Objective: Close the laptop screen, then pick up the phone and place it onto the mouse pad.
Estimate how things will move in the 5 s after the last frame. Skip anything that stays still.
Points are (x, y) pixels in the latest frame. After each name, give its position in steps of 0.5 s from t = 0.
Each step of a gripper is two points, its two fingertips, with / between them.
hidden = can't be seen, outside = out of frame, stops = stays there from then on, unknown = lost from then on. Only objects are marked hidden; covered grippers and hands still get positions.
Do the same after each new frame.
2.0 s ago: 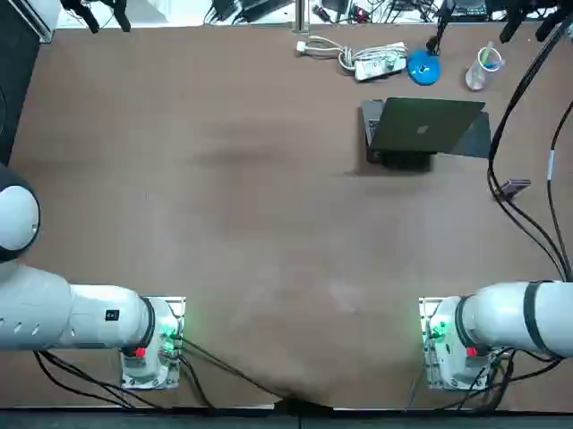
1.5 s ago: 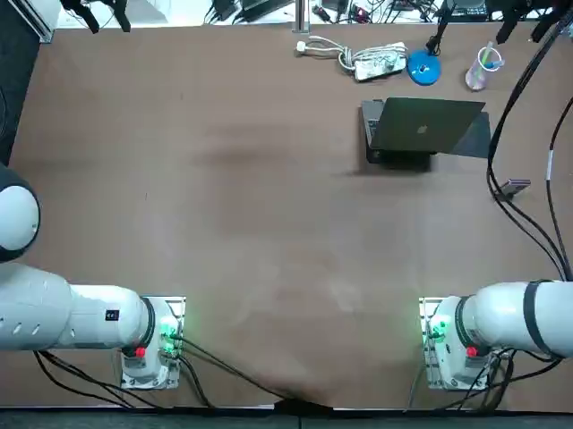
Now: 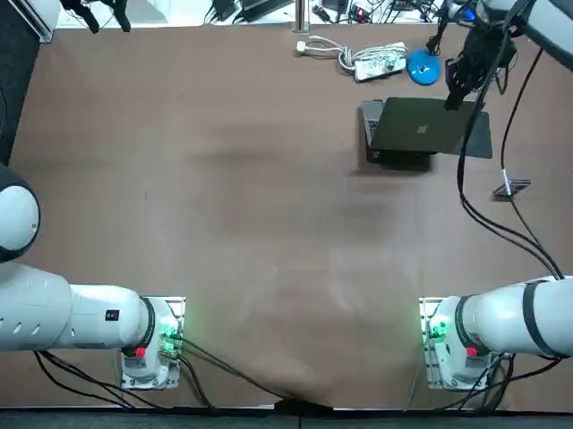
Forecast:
dark grey laptop: (418, 125) (418, 125) (419, 120) (415, 112) (409, 114) (405, 122) stops
right gripper: (448, 109)/(455, 109) (439, 107)/(446, 107) (433, 101)/(440, 101) (420, 100)/(426, 100) (411, 103)/(417, 103) (419, 101)/(425, 102) (447, 106)/(452, 108) (476, 110)/(480, 115) (506, 121)/(508, 130) (520, 130)/(521, 155) (522, 149)/(528, 176)

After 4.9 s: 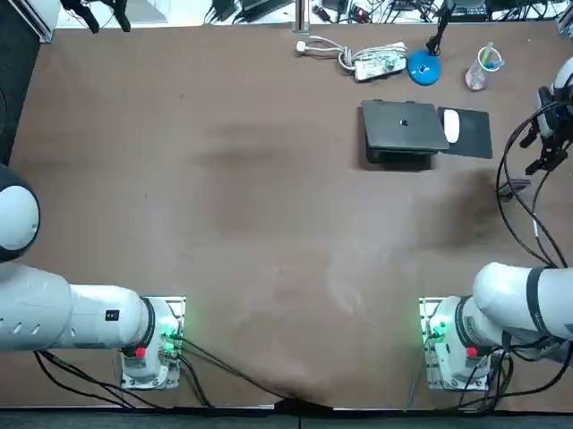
small lavender phone: (513, 188) (513, 188) (513, 175) (512, 155) (511, 136) (496, 115) (484, 103) (480, 106) (477, 109) (475, 113) (474, 118)
right gripper: (522, 146)/(528, 173) (519, 164)/(525, 191) (517, 161)/(523, 183) (515, 147)/(521, 161) (513, 133)/(519, 140) (496, 114)/(500, 122) (483, 102)/(487, 111) (479, 104)/(484, 113) (476, 107)/(481, 116) (476, 108)/(480, 119) (480, 105)/(482, 127)

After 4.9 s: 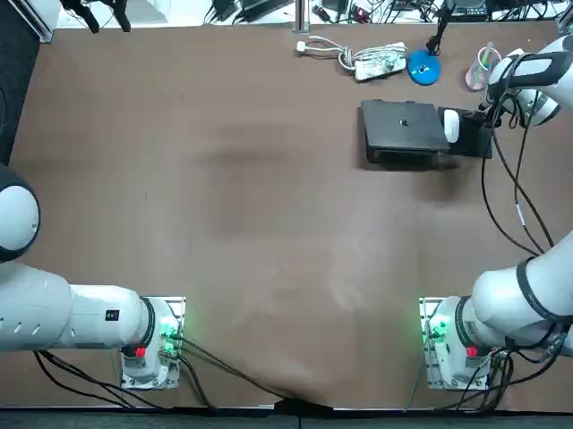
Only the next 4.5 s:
small lavender phone: (475, 117) (474, 124) (474, 129) stops
right gripper: (479, 106)/(482, 128) (484, 98)/(482, 121) (488, 86)/(483, 109) (492, 65)/(485, 83) (498, 41)/(489, 56) (500, 18)/(498, 31) (487, 20)/(514, 17) (491, 24)/(522, 21) (496, 44)/(530, 41) (490, 54)/(524, 51)

